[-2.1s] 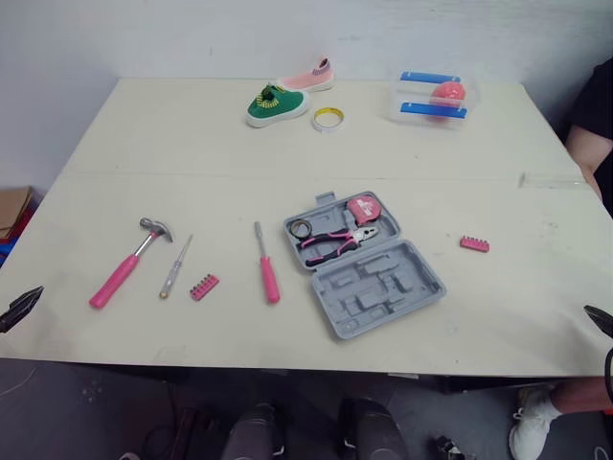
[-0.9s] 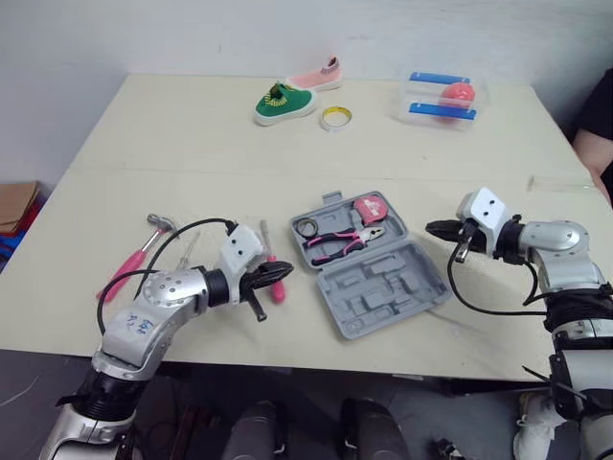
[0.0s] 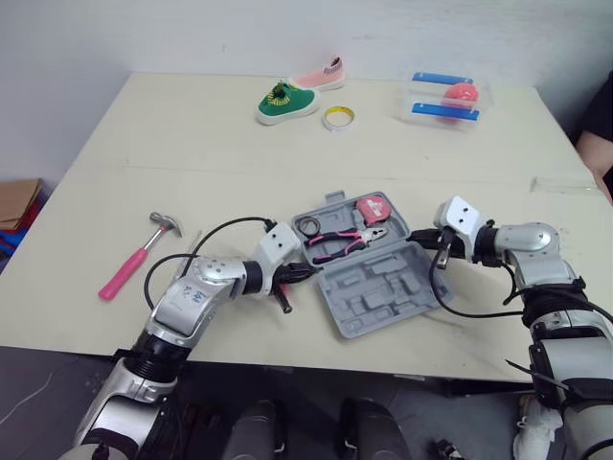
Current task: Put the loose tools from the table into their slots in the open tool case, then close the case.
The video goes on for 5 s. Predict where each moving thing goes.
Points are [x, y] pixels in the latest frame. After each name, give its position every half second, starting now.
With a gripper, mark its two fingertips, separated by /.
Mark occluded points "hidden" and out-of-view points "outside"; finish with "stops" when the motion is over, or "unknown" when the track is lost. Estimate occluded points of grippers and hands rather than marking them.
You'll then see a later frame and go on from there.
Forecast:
grey tool case: [371, 264] [373, 274] [374, 280] [374, 278] [370, 278] [366, 277] [364, 277] [367, 278] [372, 279] stops
clear tester screwdriver: [185, 264] [190, 260] [192, 259] hidden [186, 264] [183, 264] [181, 265] [185, 262] [197, 259] [261, 250] [349, 275]
pink bit holder: hidden hidden [494, 252] [494, 252] [488, 250] [484, 248] [482, 248] [485, 250] [491, 253] [497, 257] [496, 255]
left gripper: [321, 270]/[317, 267] [322, 268]/[318, 266] [321, 265]/[317, 262] [282, 254]/[275, 248] [94, 268]/[58, 247] [77, 273]/[36, 253] [129, 276]/[91, 261] [203, 274]/[172, 266] [199, 269]/[195, 263] [266, 257]/[264, 245] [341, 280]/[339, 270]
right gripper: [406, 239]/[410, 235] [416, 261]/[420, 259] [424, 275]/[428, 273] [460, 282]/[466, 275] [558, 309]/[581, 281] [524, 302]/[552, 261] [448, 286]/[474, 236] [411, 295]/[428, 236] [400, 282]/[420, 224] [426, 289]/[448, 235] [451, 314]/[472, 262]

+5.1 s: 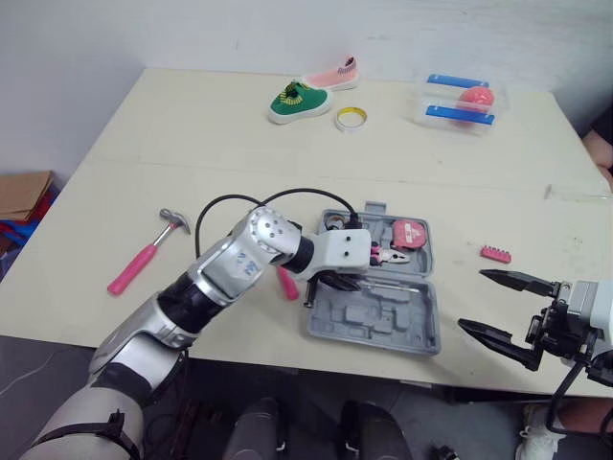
grey tool case: [375, 280] [375, 279] [376, 279] [376, 279] [377, 279] [377, 279] [373, 279] [368, 280] [363, 278] [353, 276] [352, 276]
clear tester screwdriver: [374, 285] [365, 281] [360, 279] [362, 279] [363, 280] [363, 280] [358, 281] [353, 282] [349, 281] [338, 280] [337, 280]
pink-handled hammer: [148, 251] [150, 250] [151, 249] [152, 249] [153, 249] [153, 249] [149, 253] [145, 257] [138, 260] [125, 268] [123, 268]
pink bit holder: hidden hidden hidden hidden hidden [225, 278] hidden hidden [211, 287] [200, 292] [198, 292]
pink bit holder: [495, 254] [496, 254] [497, 254] [497, 254] [498, 254] [498, 255] [492, 254] [487, 253] [481, 249] [469, 243] [468, 242]
left gripper: [361, 289]/[359, 281] [355, 285]/[354, 277] [355, 283]/[354, 275] [365, 277]/[365, 266] [373, 272]/[373, 260] [370, 279]/[369, 274] [360, 267]/[358, 262] [349, 256]/[347, 250] [168, 262]/[135, 226] [46, 285]/[7, 263] [69, 291]/[33, 271]
right gripper: [458, 322]/[478, 271] [454, 327]/[476, 275] [453, 332]/[474, 281] [451, 334]/[473, 282] [447, 330]/[468, 279] [449, 331]/[470, 280] [465, 338]/[487, 288] [482, 344]/[504, 296] [541, 334]/[573, 293] [574, 332]/[610, 296] [498, 307]/[527, 261]

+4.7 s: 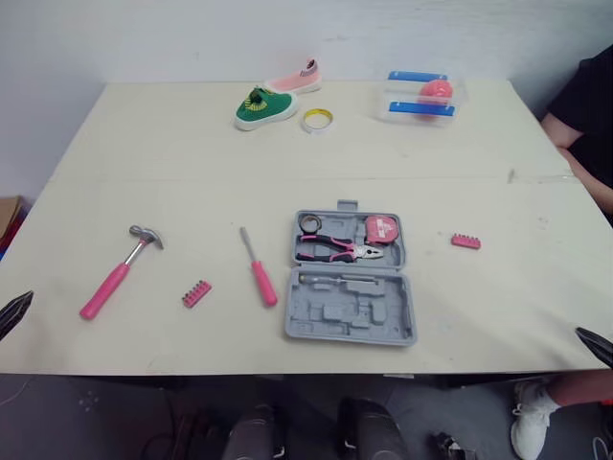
grey tool case: [350, 276] [353, 276] [351, 275] [354, 276] [358, 276] [361, 276] [362, 277] stops
clear tester screwdriver: [335, 280] [338, 280] [335, 279] [339, 279] [343, 279] [346, 279] hidden hidden [350, 280] stops
pink-handled hammer: [121, 270] [125, 266] [121, 268] [165, 242] [234, 240] [341, 276] [363, 290] [362, 297] stops
pink bit holder: [196, 293] [199, 291] [196, 292] [200, 289] [202, 287] hidden hidden hidden hidden hidden [214, 284]
pink bit holder: [466, 241] [470, 242] [466, 241] [471, 243] [475, 245] [478, 246] [480, 247] stops
left gripper: [34, 291]/[0, 268] [92, 290]/[56, 272] [138, 278]/[105, 263] [176, 253]/[159, 237] [237, 251]/[229, 236] [331, 284]/[326, 272] [355, 297]/[351, 285] [363, 299]/[361, 288] [372, 288]/[372, 282] [372, 288]/[370, 283] [372, 298]/[370, 293]
right gripper: [576, 329]/[611, 292] [445, 293]/[470, 241] [389, 303]/[403, 240] [402, 296]/[418, 237] [419, 300]/[436, 244] [441, 321]/[459, 268] [447, 329]/[466, 277] [452, 338]/[471, 286] [457, 345]/[475, 293] [455, 338]/[475, 287] [451, 332]/[472, 281]

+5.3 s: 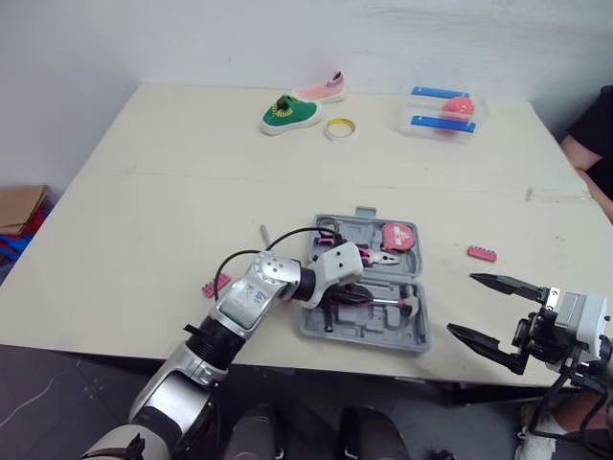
grey tool case: [366, 281] [364, 286] [364, 284] [364, 282] [360, 282] [354, 280] [351, 279] [351, 278] [352, 279] stops
clear tester screwdriver: [351, 284] [351, 288] [350, 287] [349, 286] [345, 285] [339, 284] [336, 284] [337, 283] stops
pink-handled hammer: [363, 301] [361, 306] [361, 304] [361, 303] [358, 303] [352, 302] stops
pink bit holder: [216, 285] [217, 290] [214, 290] [211, 290] [206, 292] [200, 294] [197, 295] [198, 293] [233, 292] [268, 290] [302, 302]
pink bit holder: [482, 254] [477, 259] [479, 255] [480, 252] [477, 249] [470, 246] [466, 243] [466, 243] [468, 244] stops
left gripper: [374, 299]/[371, 294] [372, 305]/[369, 300] [308, 281]/[296, 260] [244, 257]/[223, 221] [95, 278]/[50, 252] [99, 300]/[55, 277] [185, 309]/[157, 276] [214, 305]/[187, 278] [242, 304]/[228, 279] [270, 302]/[270, 280] [304, 312]/[303, 297]
right gripper: [446, 326]/[469, 275] [441, 325]/[463, 274] [466, 319]/[490, 271] [492, 314]/[518, 267] [529, 316]/[566, 276] [523, 312]/[559, 274] [434, 310]/[453, 254] [403, 319]/[414, 257] [413, 322]/[425, 262] [423, 324]/[436, 268] [422, 320]/[437, 266]

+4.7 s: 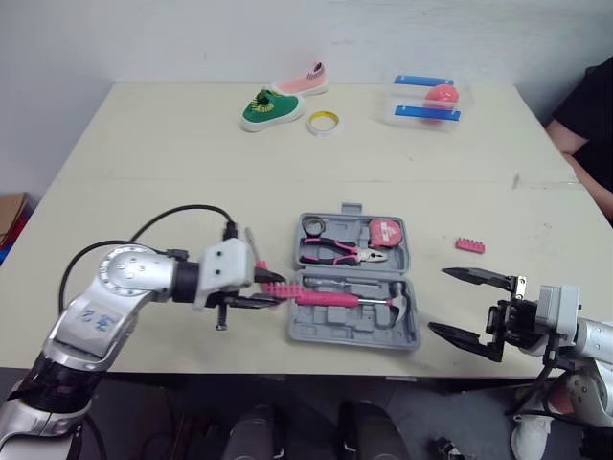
pink bit holder: [283, 289] [315, 310] [309, 309] [313, 307] [317, 306] [319, 306] [320, 306] [317, 307] [314, 307] [310, 307] [308, 307]
left gripper: [282, 302]/[286, 280] [319, 319]/[314, 309] [310, 317]/[306, 306] [318, 306]/[315, 294] [325, 295]/[323, 283] [323, 297]/[323, 287] [318, 305]/[318, 300] [300, 292]/[297, 272] [184, 271]/[156, 238] [195, 267]/[168, 231] [222, 267]/[198, 226]
right gripper: [427, 325]/[441, 270] [419, 317]/[434, 263] [414, 310]/[430, 255] [414, 312]/[429, 257] [414, 314]/[428, 260] [413, 311]/[428, 257] [415, 307]/[431, 255] [465, 300]/[494, 262] [553, 315]/[595, 288] [521, 293]/[554, 265] [480, 267]/[504, 238]

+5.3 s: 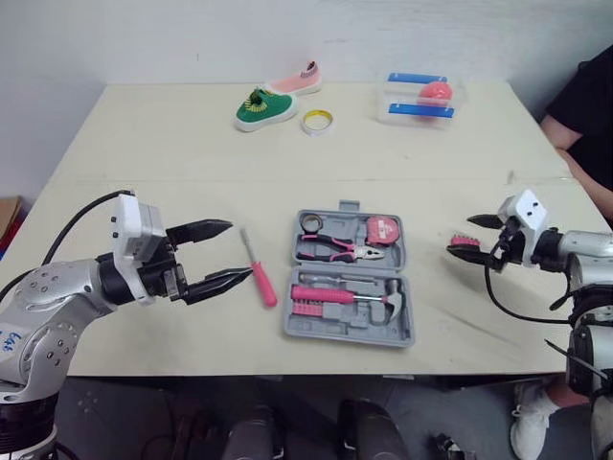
pink bit holder: [466, 241] [464, 243] [462, 244] [460, 244] [458, 244] [443, 253] [407, 277] [373, 299] [363, 310] [361, 312] [355, 312]
left gripper: [253, 270]/[233, 224] [255, 277]/[238, 228] [258, 284]/[242, 232] [261, 286]/[246, 234] [264, 283]/[249, 232] [271, 287]/[258, 236] [285, 301]/[276, 247] [290, 310]/[280, 257] [289, 314]/[278, 263] [287, 319]/[276, 269] [285, 326]/[274, 276]
right gripper: [446, 248]/[466, 219] [446, 254]/[467, 227] [446, 259]/[467, 235] [448, 260]/[466, 240] [451, 255]/[464, 242] [441, 261]/[448, 250] [411, 286]/[412, 270] [376, 307]/[377, 289] [364, 318]/[366, 301] [359, 322]/[362, 295] [348, 325]/[353, 281]

